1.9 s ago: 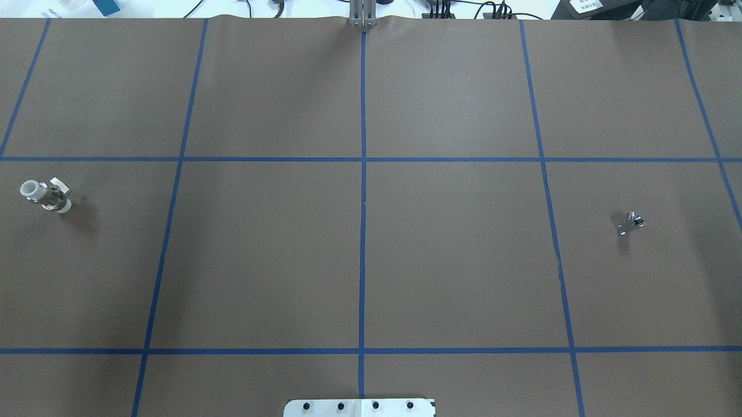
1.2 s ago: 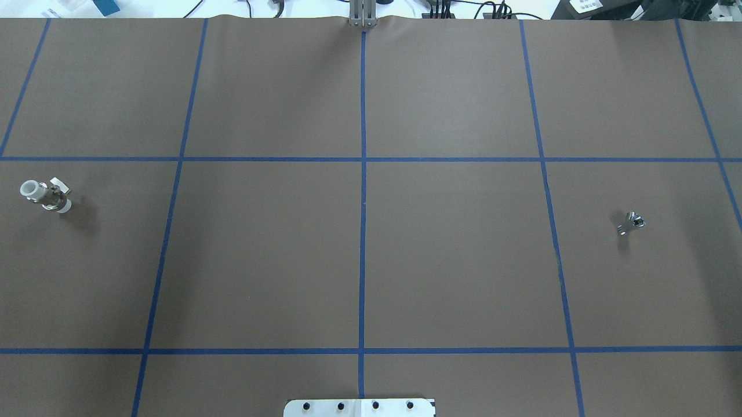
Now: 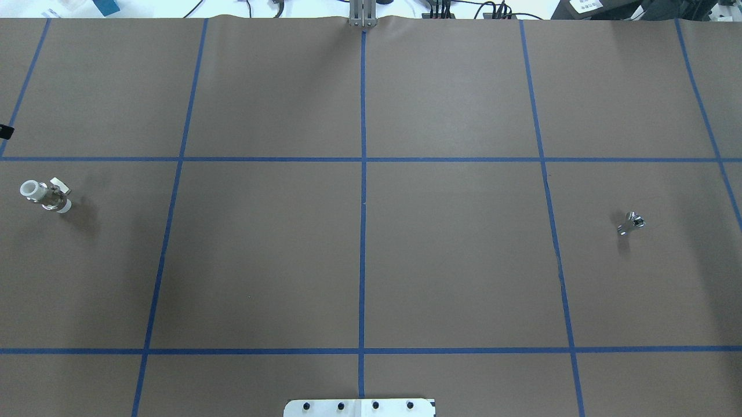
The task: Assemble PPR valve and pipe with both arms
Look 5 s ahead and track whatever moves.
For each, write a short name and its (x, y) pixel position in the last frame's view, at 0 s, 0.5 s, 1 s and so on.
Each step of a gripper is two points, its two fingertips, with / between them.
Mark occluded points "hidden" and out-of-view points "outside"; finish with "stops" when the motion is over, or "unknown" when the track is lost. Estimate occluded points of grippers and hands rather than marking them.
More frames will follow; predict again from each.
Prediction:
white and metal PPR valve: (46, 196) (46, 196) (46, 196) (46, 196) (46, 196) (47, 196) (79, 181) (164, 154) (275, 189) (335, 201) (361, 209)
robot's left gripper: outside/(11, 137) outside/(25, 184) (2, 181)/(39, 199) (20, 185)/(50, 201) (32, 187)/(51, 197) (32, 190)/(46, 199) (58, 172)/(72, 180) (154, 145)/(169, 150) (268, 180)/(286, 183) (342, 199)/(360, 197) (351, 205)/(369, 202)

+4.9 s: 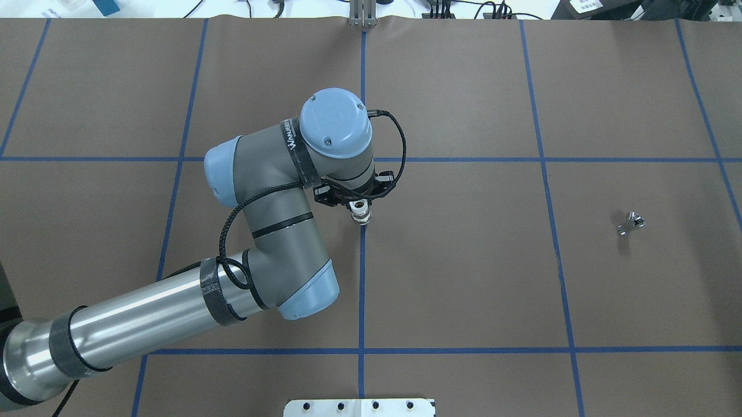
robot's left gripper: (351, 204)/(369, 201) (352, 206)/(370, 203) (350, 206)/(373, 203) (327, 199)/(374, 198) (195, 167)/(245, 182) outside/(23, 135) outside outside outside outside outside
robot's right gripper: outside outside outside outside outside outside (714, 193)/outside (675, 217)/(719, 214) (623, 211)/(663, 205) (616, 211)/(652, 207) (615, 221)/(646, 216)

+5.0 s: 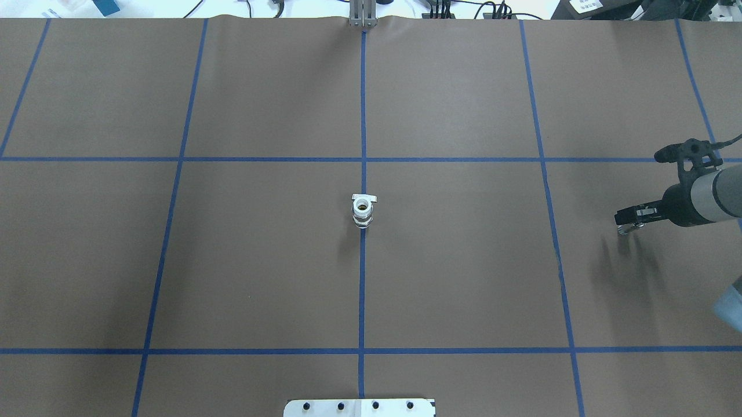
small chrome pipe fitting: (631, 224) (631, 224) (631, 224) (630, 224) (629, 224) (607, 213) (558, 198) (478, 199) (398, 200) (370, 200) (368, 200)
robot's right gripper: (615, 220)/(646, 216) (618, 223)/(642, 220) (619, 224)/(643, 221) (620, 225)/(642, 221) (623, 224)/(636, 222) (614, 218)/(626, 216) (551, 194)/(562, 192) (449, 201)/(462, 200) (371, 197)/(385, 199) (364, 192)/(378, 193) (358, 189)/(372, 191)

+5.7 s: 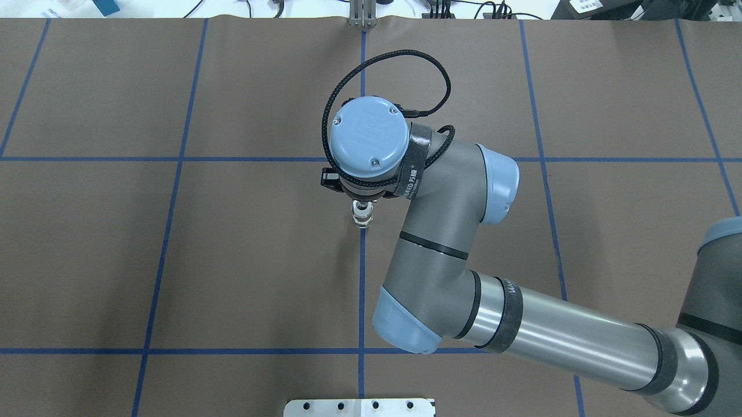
robot's right gripper: (356, 193)/(370, 195) (356, 195)/(370, 197) (355, 197)/(369, 199) (356, 198)/(370, 200) (354, 198)/(368, 200) (339, 196)/(382, 200) (350, 163)/(399, 170) (442, 86)/(492, 91) (609, 63)/(657, 55) (722, 110)/outside outside

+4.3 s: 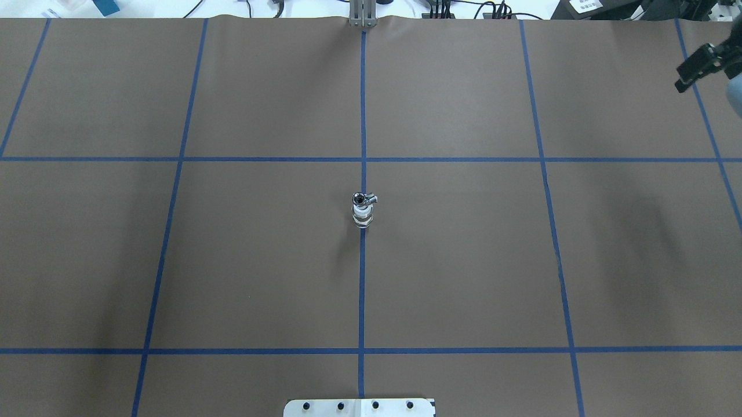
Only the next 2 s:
robot's right gripper: (676, 89)/(722, 76) outside outside outside outside

